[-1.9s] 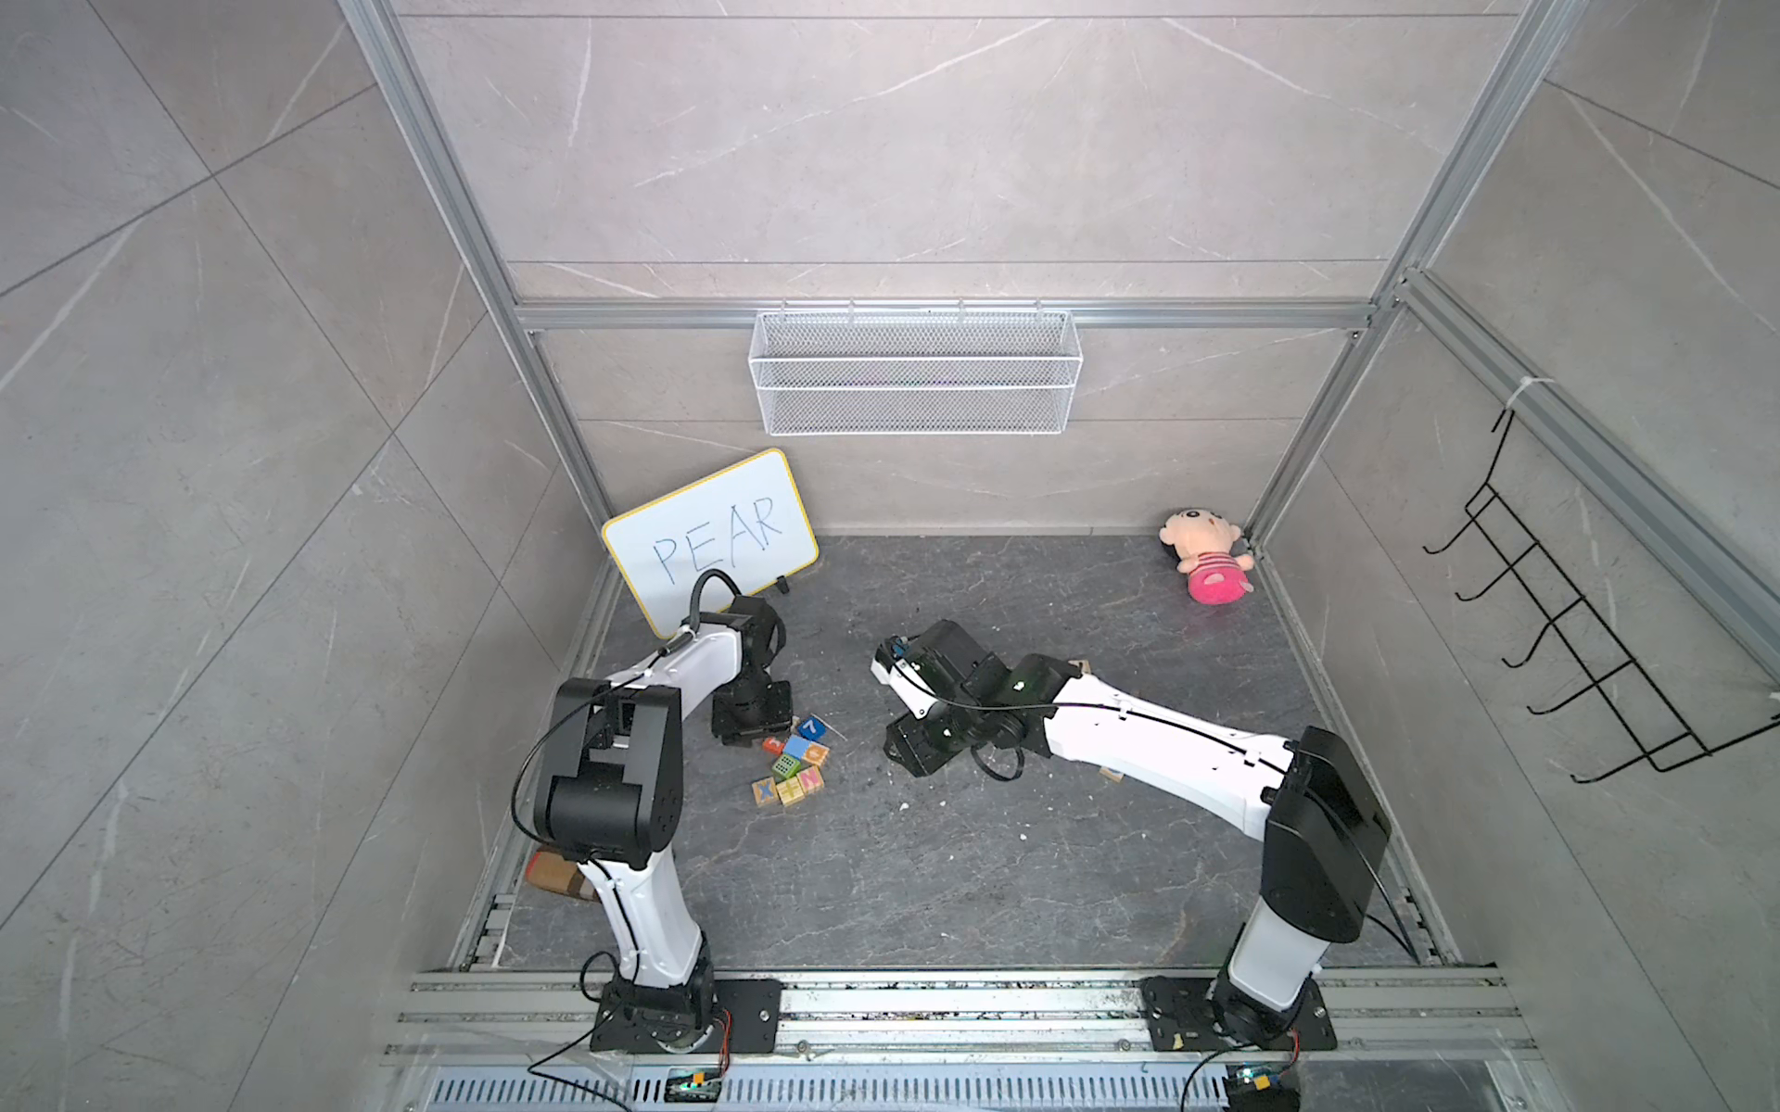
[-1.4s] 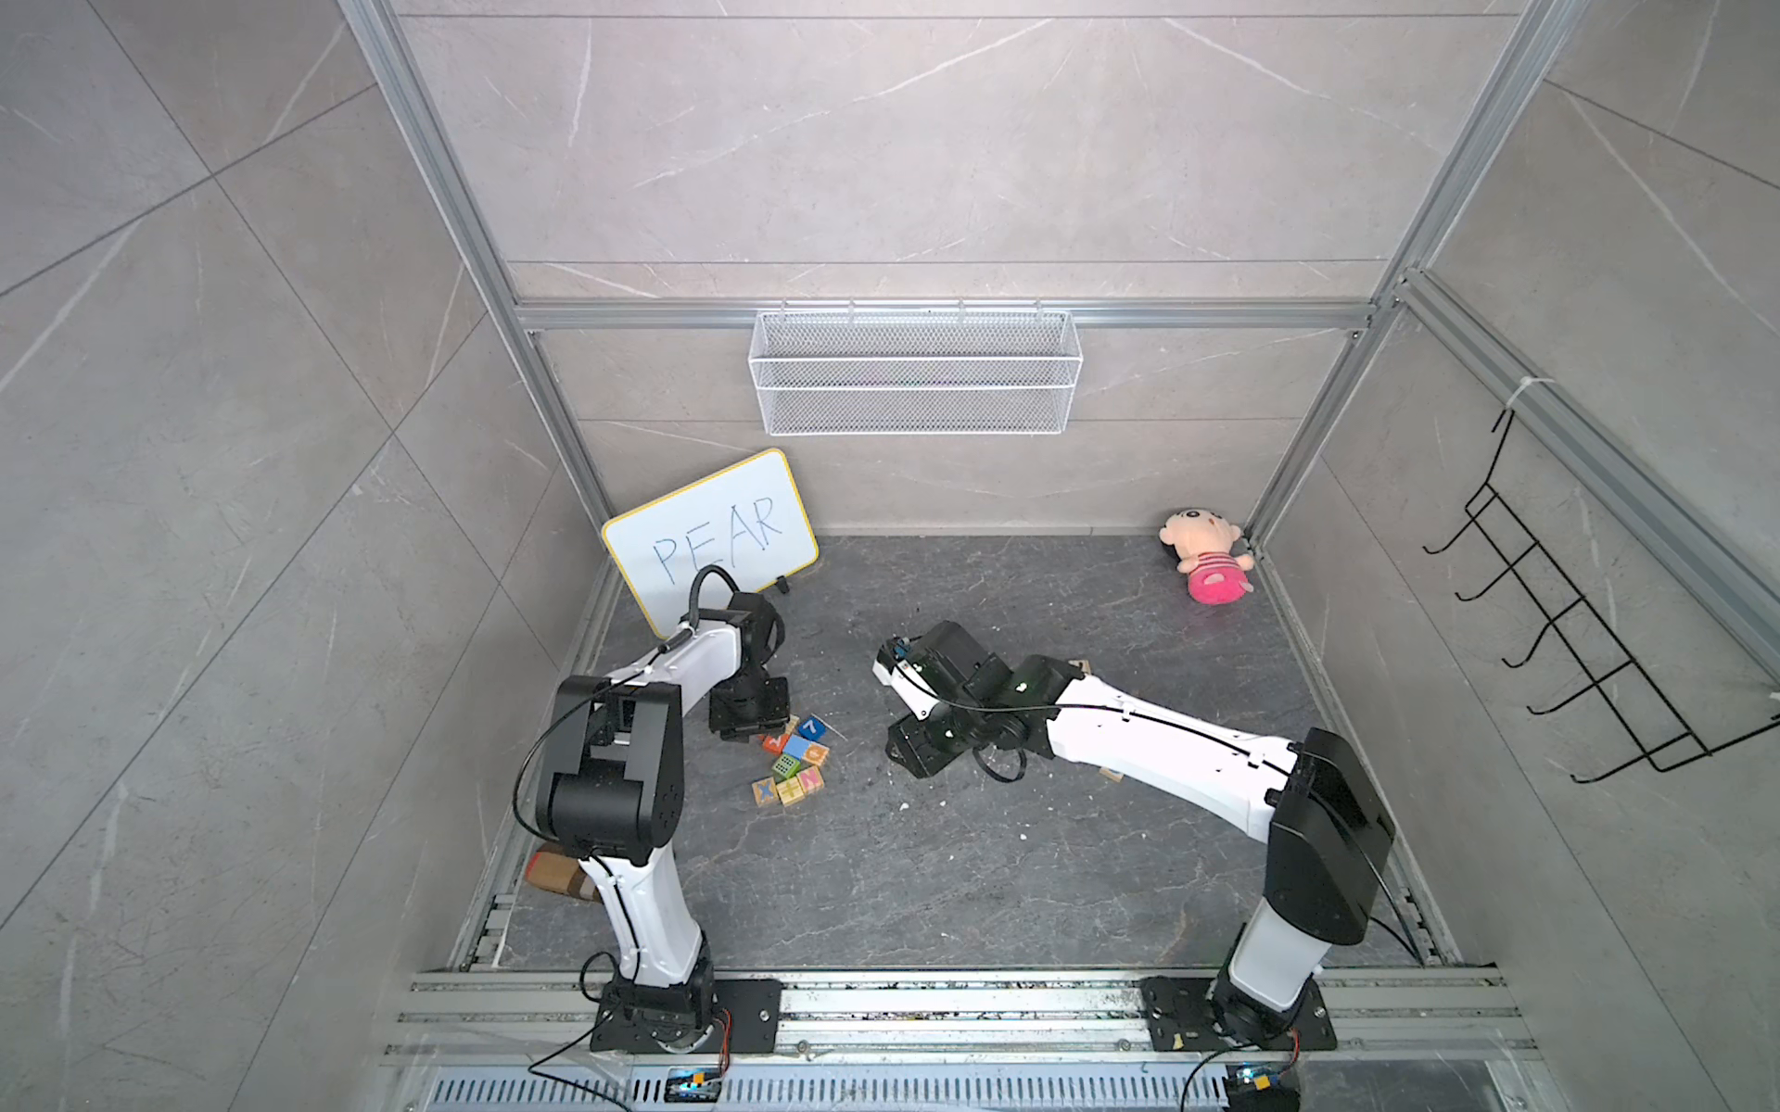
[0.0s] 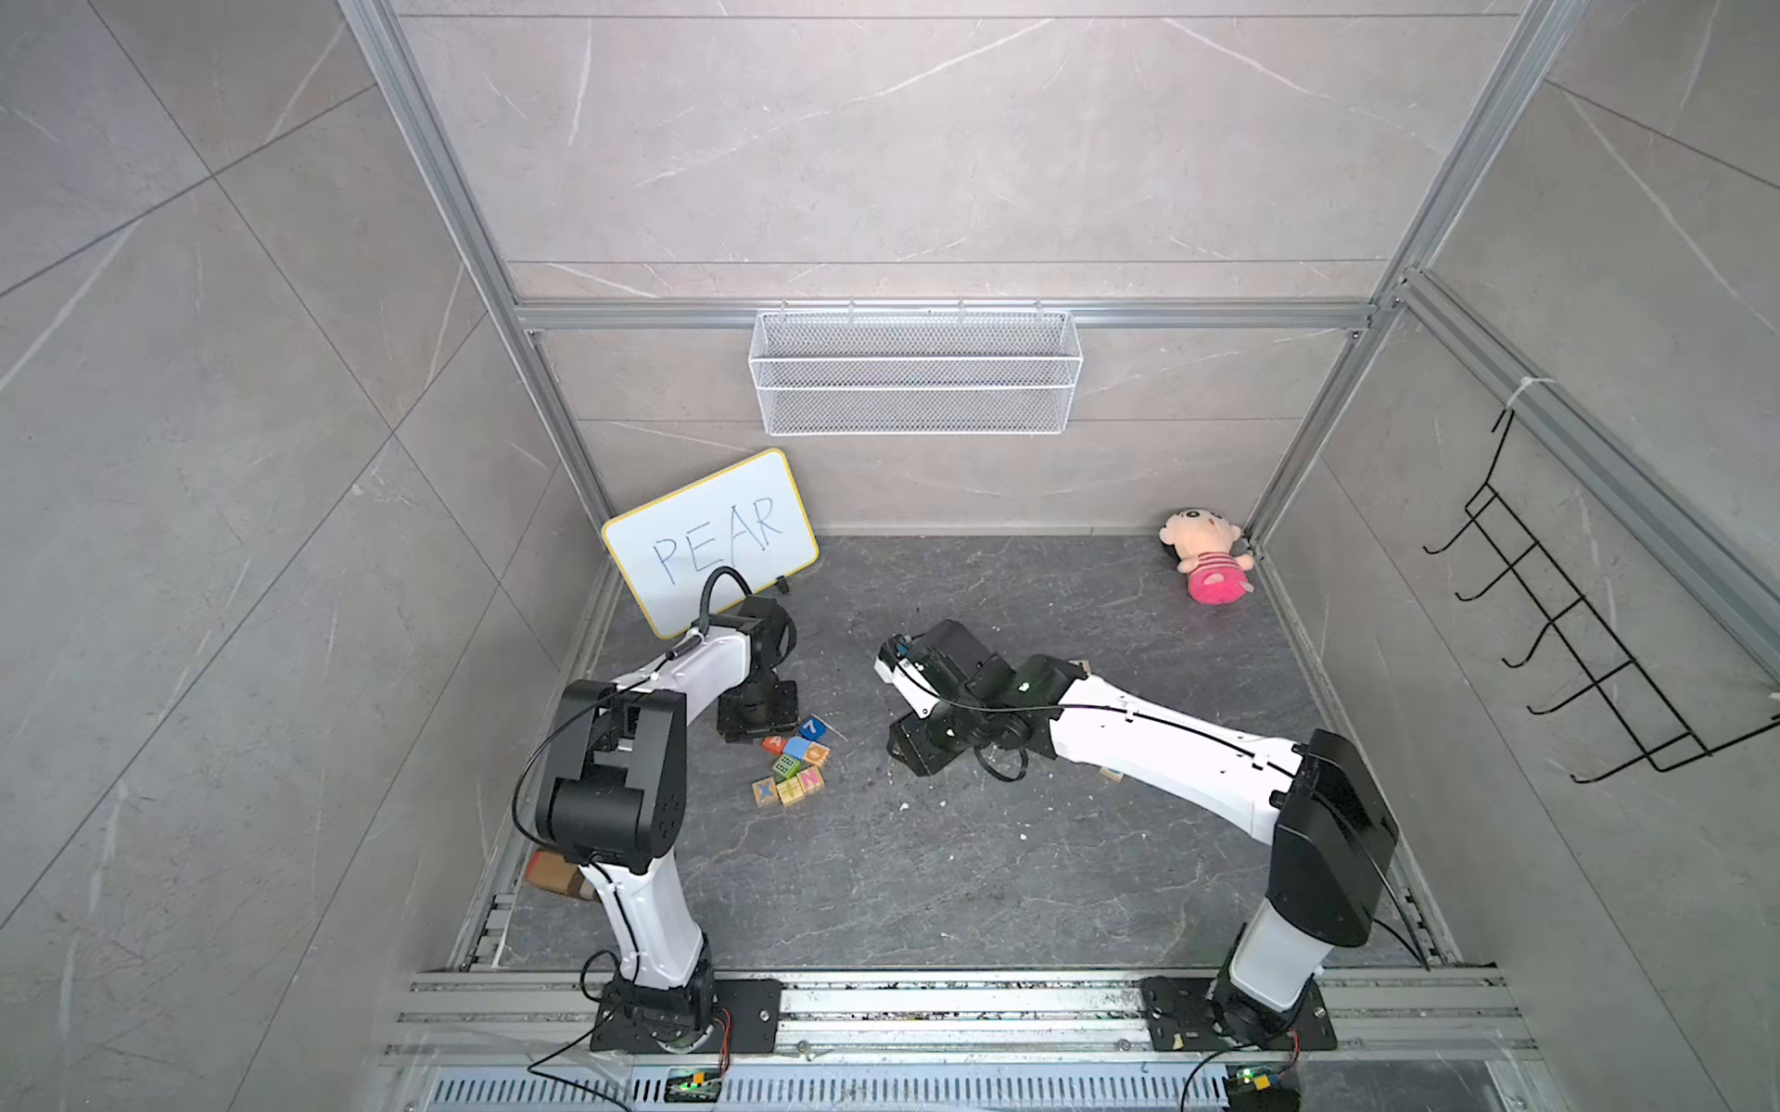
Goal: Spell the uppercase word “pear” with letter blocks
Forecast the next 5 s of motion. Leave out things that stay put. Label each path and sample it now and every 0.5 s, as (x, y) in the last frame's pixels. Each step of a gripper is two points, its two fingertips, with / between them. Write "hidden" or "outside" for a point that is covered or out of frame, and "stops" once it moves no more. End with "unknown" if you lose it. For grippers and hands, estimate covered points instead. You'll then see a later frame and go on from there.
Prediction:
robot's left gripper: (753, 742)/(787, 738) (766, 743)/(791, 741) (763, 756)/(792, 752) (769, 756)/(789, 753) (765, 761)/(786, 759) (768, 746)/(789, 745) (814, 704)/(836, 703) (910, 649)/(931, 650) (968, 644)/(988, 644) (974, 655)/(992, 656) (972, 664)/(991, 664)
robot's right gripper: (891, 751)/(918, 732) (892, 747)/(919, 727) (892, 746)/(920, 726) (883, 769)/(915, 743) (859, 775)/(891, 747) (853, 768)/(890, 738) (890, 723)/(929, 702) (972, 683)/(1015, 674) (1019, 685)/(1066, 682) (1031, 694)/(1079, 692) (1031, 694)/(1078, 693)

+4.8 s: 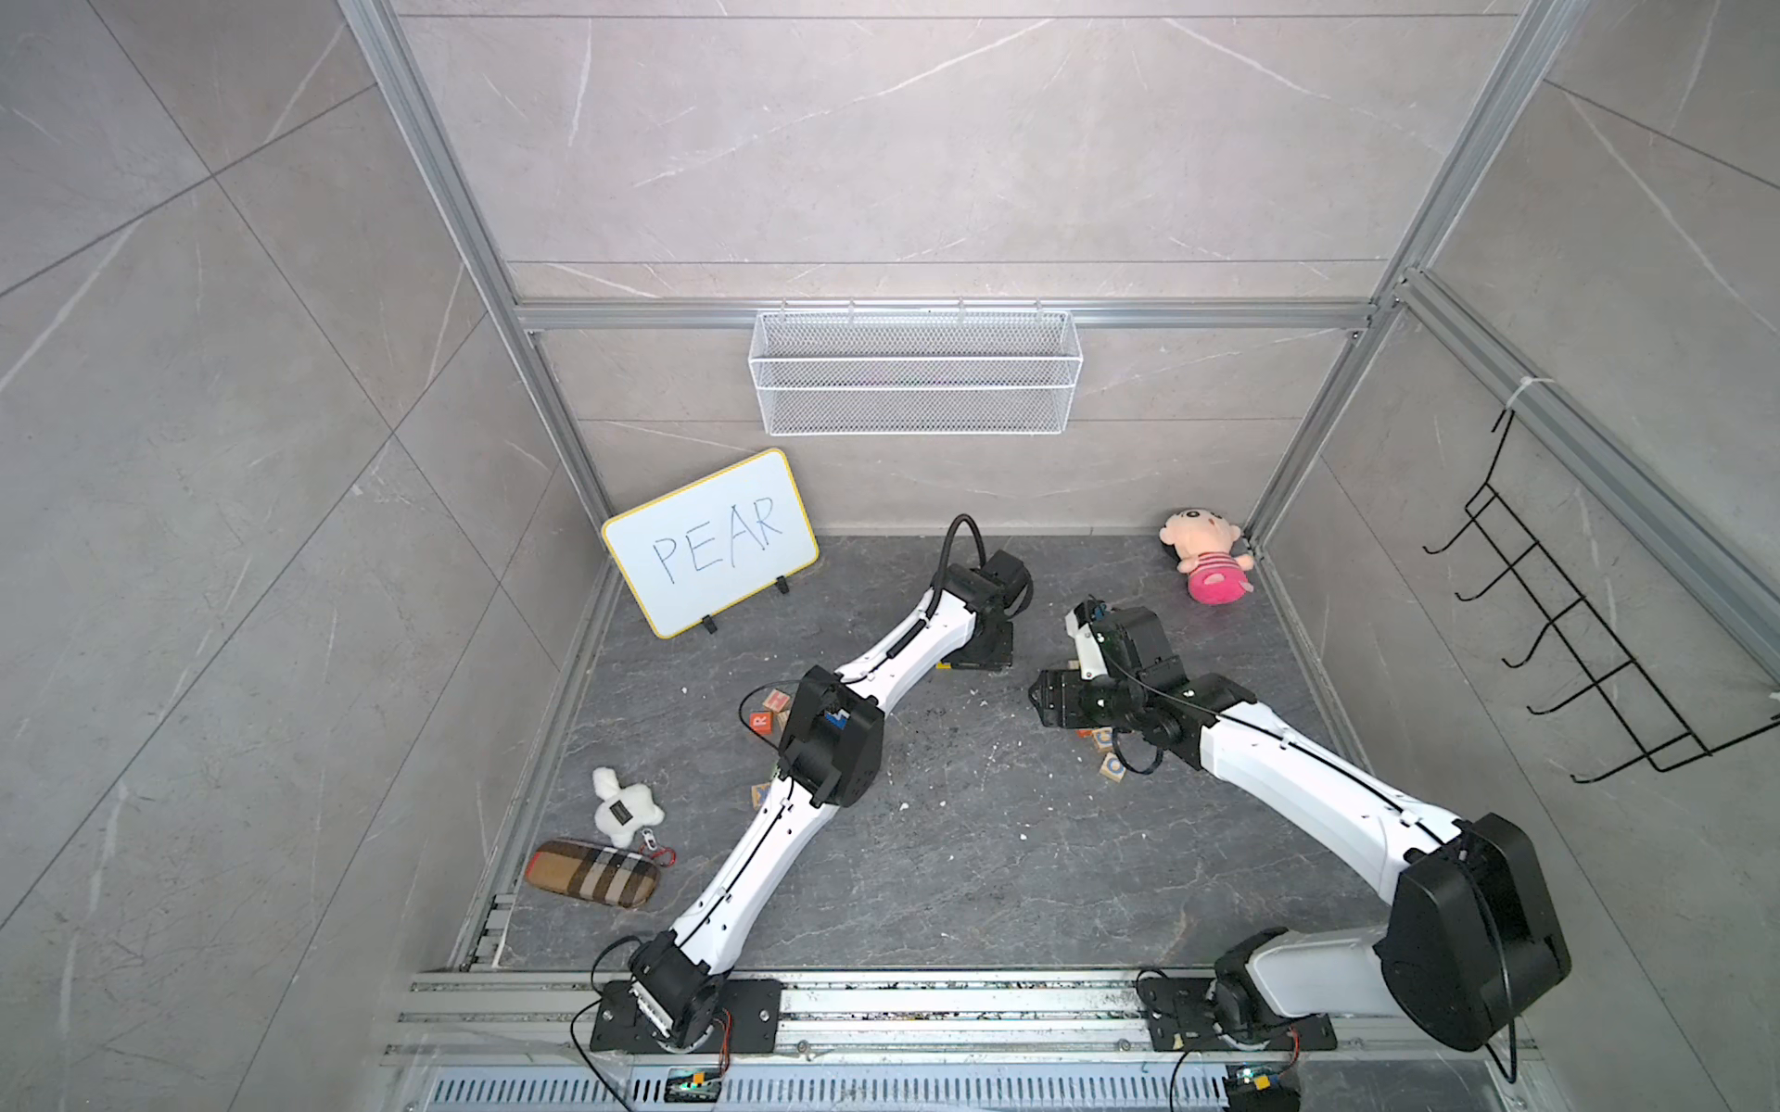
robot's left gripper: (972, 662)/(990, 663) (973, 663)/(995, 664) (972, 661)/(998, 662) (973, 627)/(1003, 628) (920, 601)/(953, 601) (774, 667)/(808, 660) (715, 723)/(751, 709) (733, 738)/(772, 723) (739, 737)/(777, 723) stops
robot's right gripper: (1031, 694)/(1078, 692) (1030, 695)/(1077, 693) (1029, 695)/(1075, 694) (1025, 696)/(1072, 695) (1006, 675)/(1049, 676) (984, 680)/(1025, 679) (917, 704)/(957, 688) (911, 708)/(950, 691) (884, 739)/(917, 714) (854, 759)/(884, 731) (858, 759)/(888, 731)

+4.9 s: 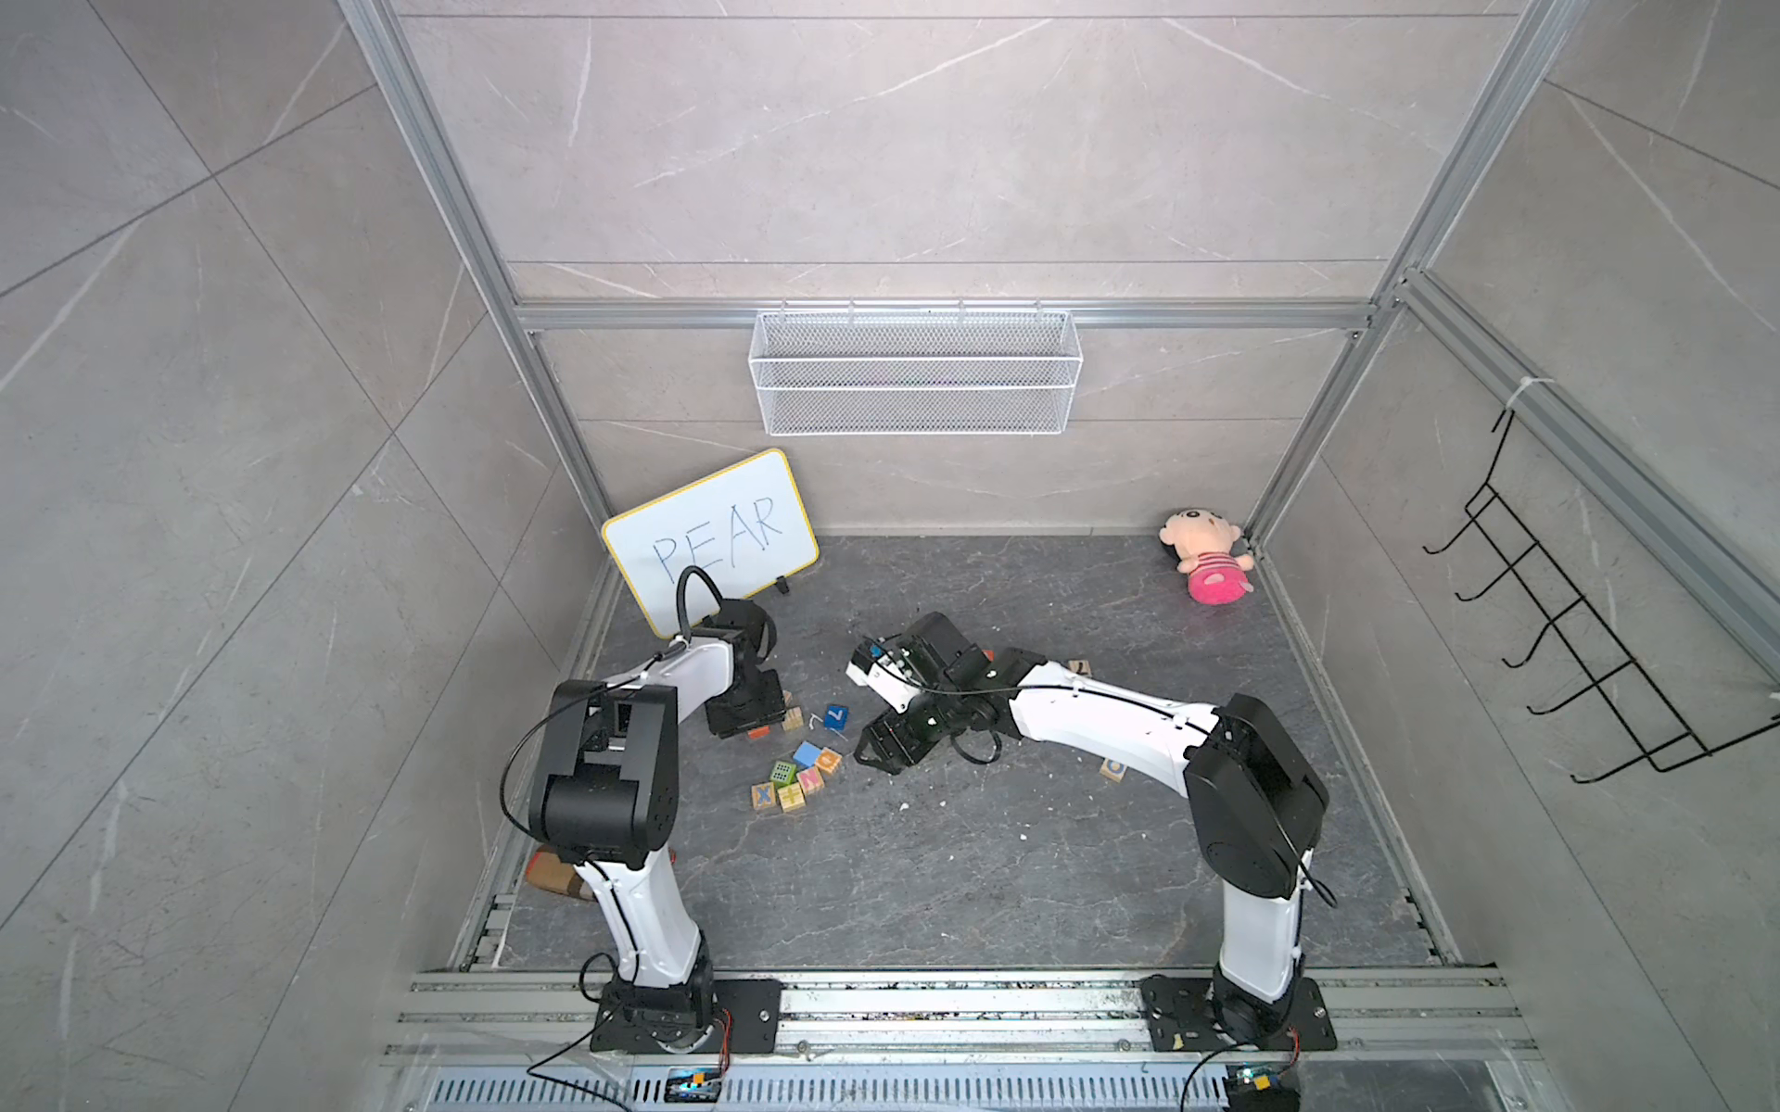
robot's left gripper: (744, 729)/(774, 720) (749, 730)/(769, 724) (747, 737)/(766, 732) (744, 728)/(764, 723) (746, 682)/(767, 679) (849, 579)/(870, 583) (958, 611)/(974, 621) (1012, 636)/(1023, 648) (1033, 661)/(1040, 676) (1021, 660)/(1026, 675) (1020, 650)/(1030, 678)
robot's right gripper: (858, 759)/(887, 731) (863, 757)/(894, 729) (868, 748)/(900, 719) (871, 741)/(903, 712) (895, 708)/(929, 688) (970, 672)/(1008, 665) (1032, 663)/(1077, 665) (1056, 671)/(1102, 676) (1060, 683)/(1106, 689) stops

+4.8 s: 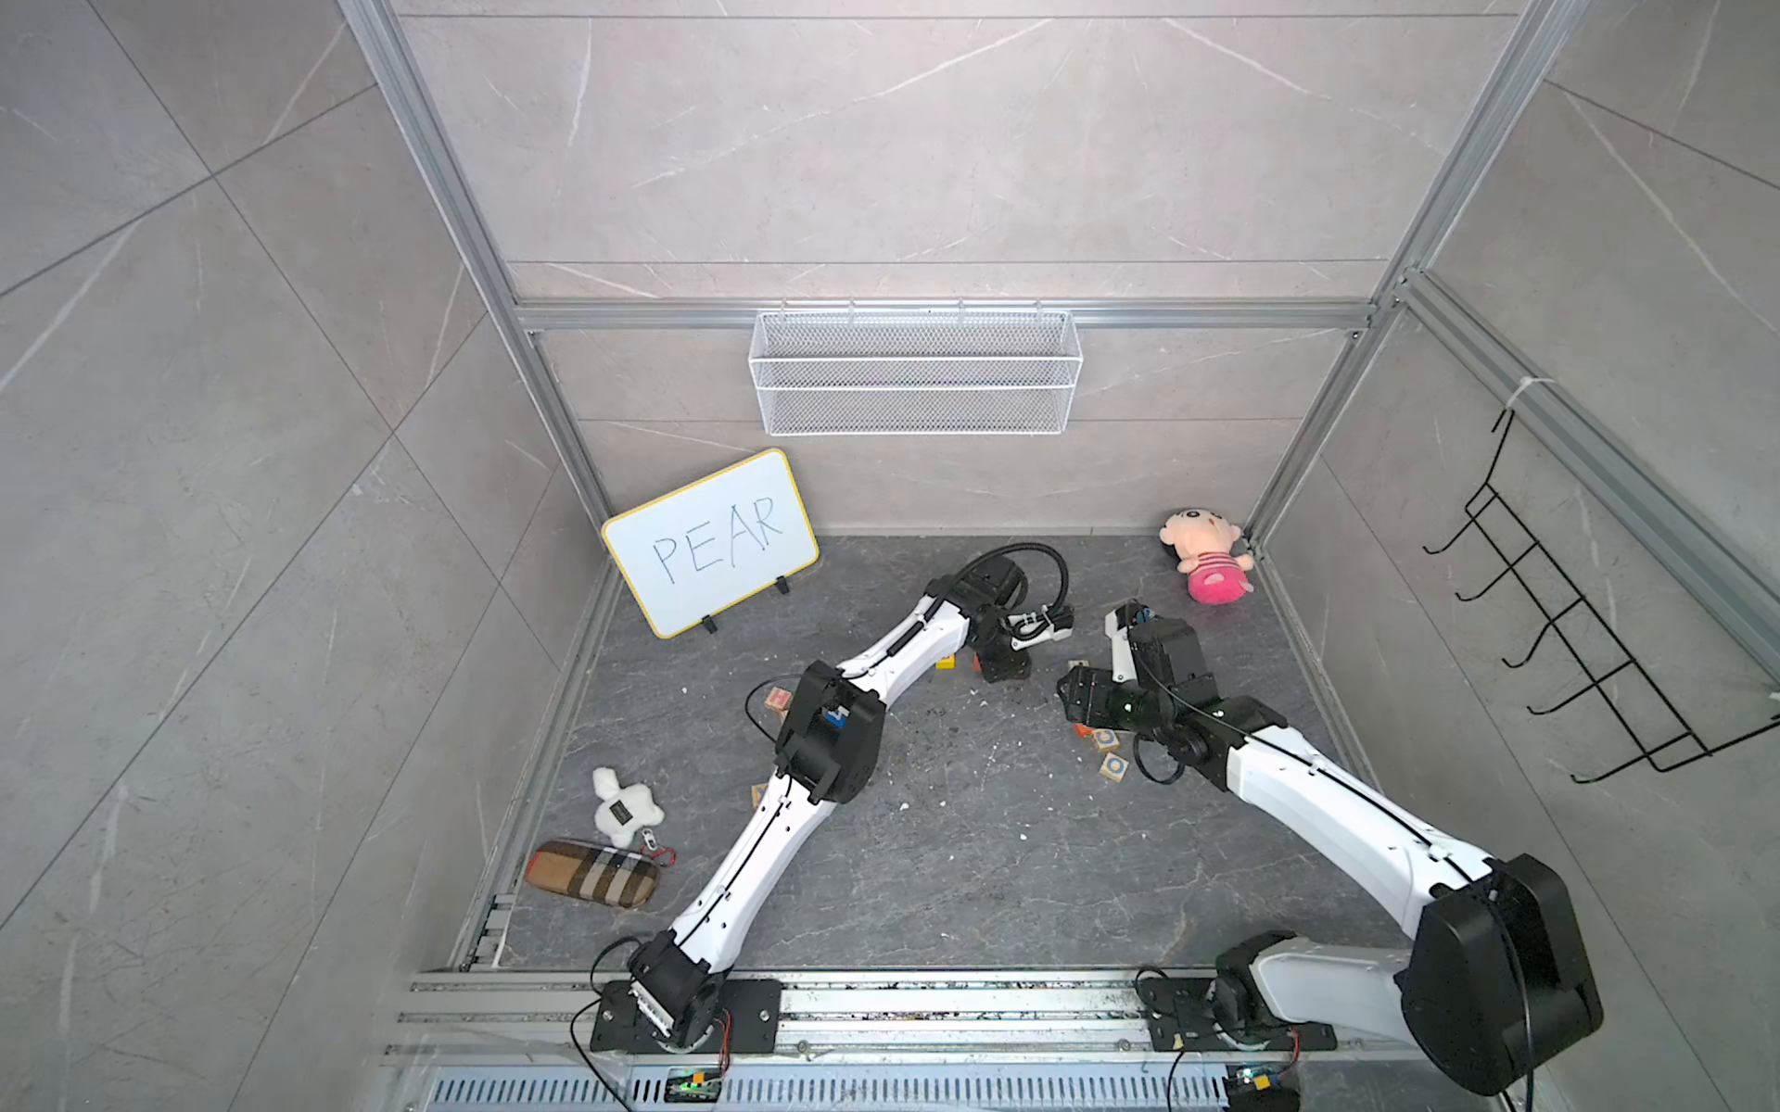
robot's left gripper: (1020, 657)/(1027, 676) (1021, 644)/(1033, 677) (1028, 608)/(1043, 649) (1000, 605)/(1024, 651) (934, 635)/(978, 685) (914, 667)/(960, 714) (917, 672)/(962, 718) (915, 670)/(962, 716) (914, 662)/(962, 711) stops
robot's right gripper: (1059, 686)/(1105, 692) (1057, 687)/(1103, 692) (1057, 687)/(1102, 692) (1040, 674)/(1082, 678) (1015, 660)/(1054, 662) (1006, 659)/(1045, 659) (1000, 665)/(1037, 664) stops

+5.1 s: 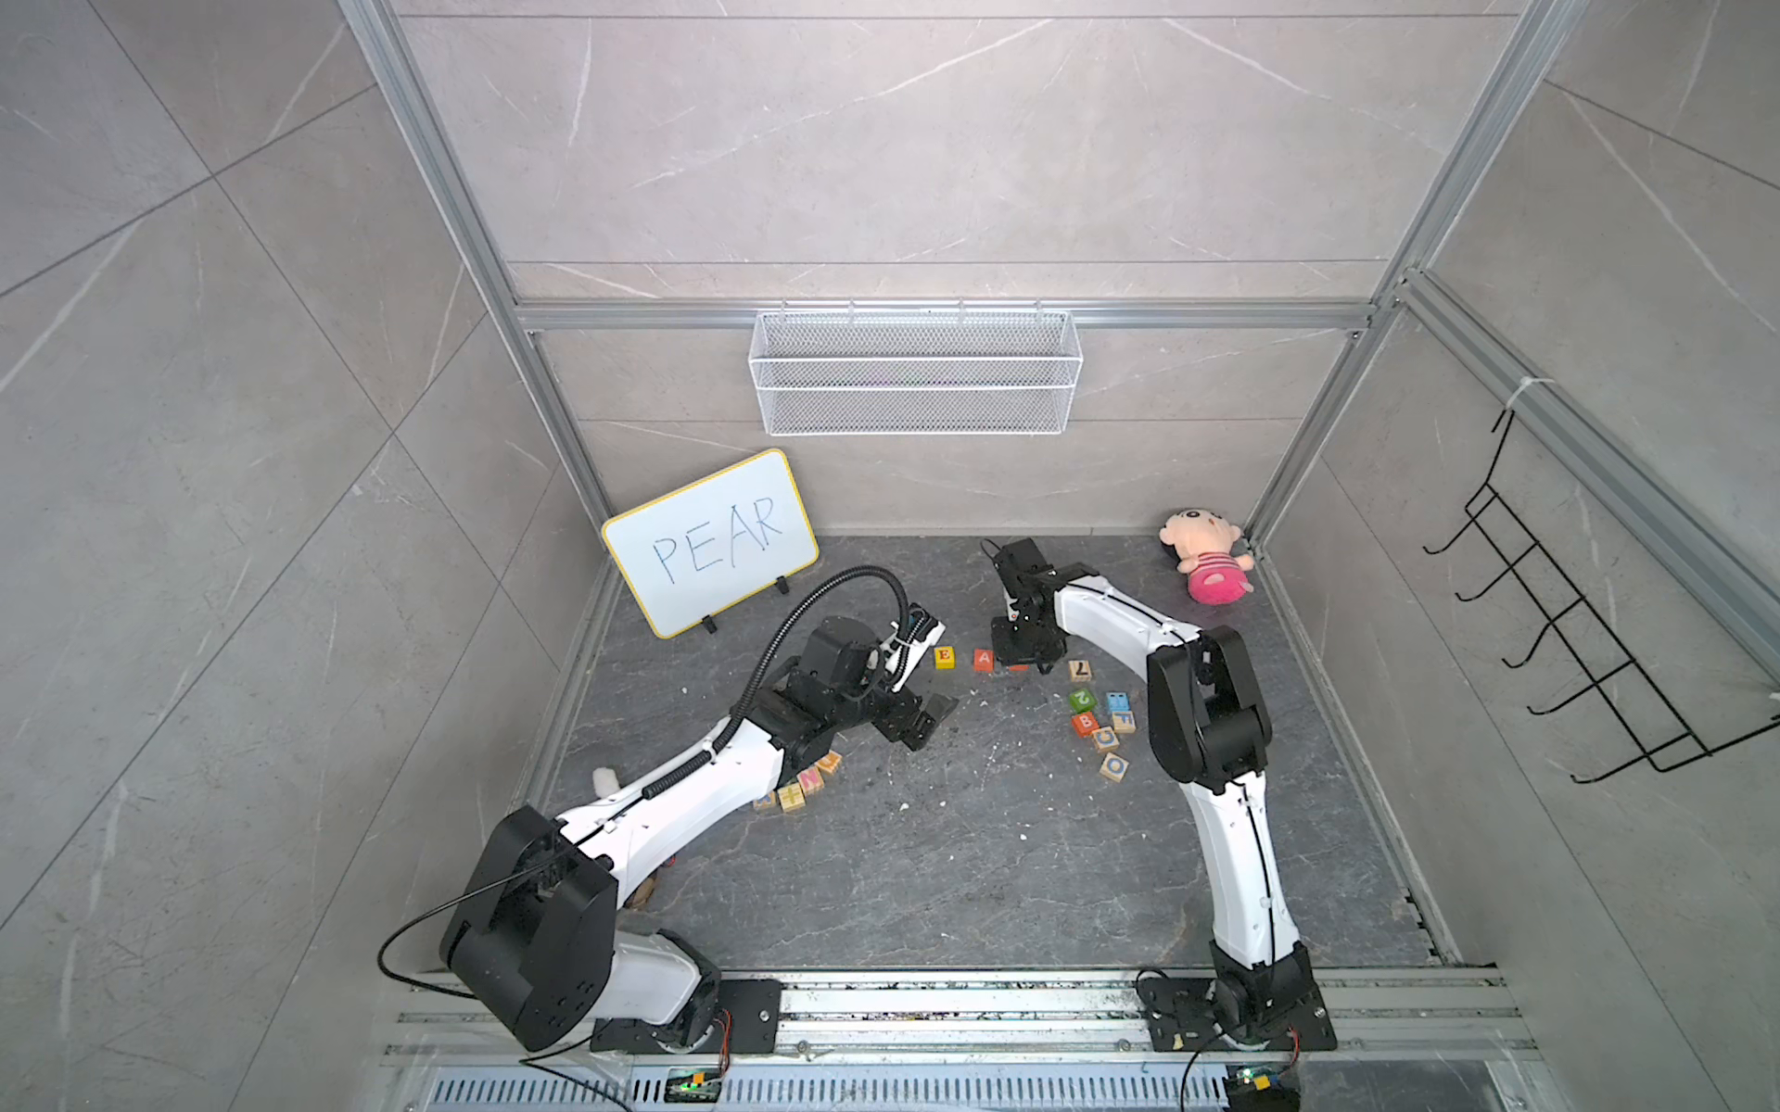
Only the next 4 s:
robot's left gripper: (903, 657)/(955, 703) (900, 654)/(952, 699) (888, 647)/(941, 686) (846, 620)/(908, 656) (687, 715)/(765, 717) (625, 760)/(699, 739) (663, 723)/(731, 713) (655, 699)/(724, 687) (656, 704)/(724, 692)
robot's right gripper: (1005, 657)/(1028, 656) (995, 658)/(1038, 655) (1003, 638)/(1057, 636) (1054, 649)/(1116, 643) (1115, 709)/(1188, 702) (1124, 695)/(1196, 697) (1122, 688)/(1192, 690) stops

